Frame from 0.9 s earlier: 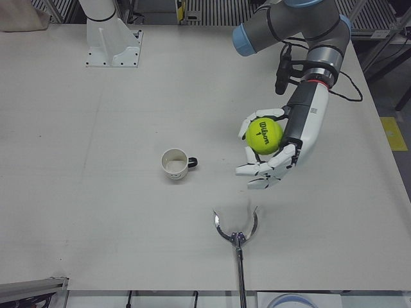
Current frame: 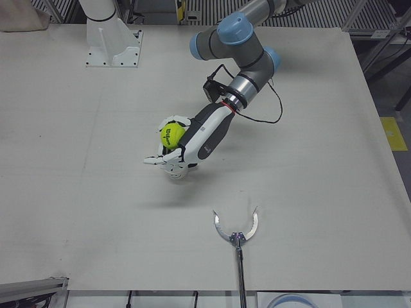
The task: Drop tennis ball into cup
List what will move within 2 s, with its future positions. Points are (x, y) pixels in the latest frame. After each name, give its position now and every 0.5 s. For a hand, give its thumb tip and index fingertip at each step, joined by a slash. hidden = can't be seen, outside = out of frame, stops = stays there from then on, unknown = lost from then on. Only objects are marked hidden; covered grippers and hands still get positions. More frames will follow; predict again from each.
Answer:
yellow tennis ball: (173, 136) (169, 136) (166, 136) (164, 138) (162, 140)
white robot hand: (158, 131)/(144, 161) (156, 130)/(141, 163) (154, 131)/(141, 167) (154, 134)/(143, 174) (153, 137)/(146, 180)

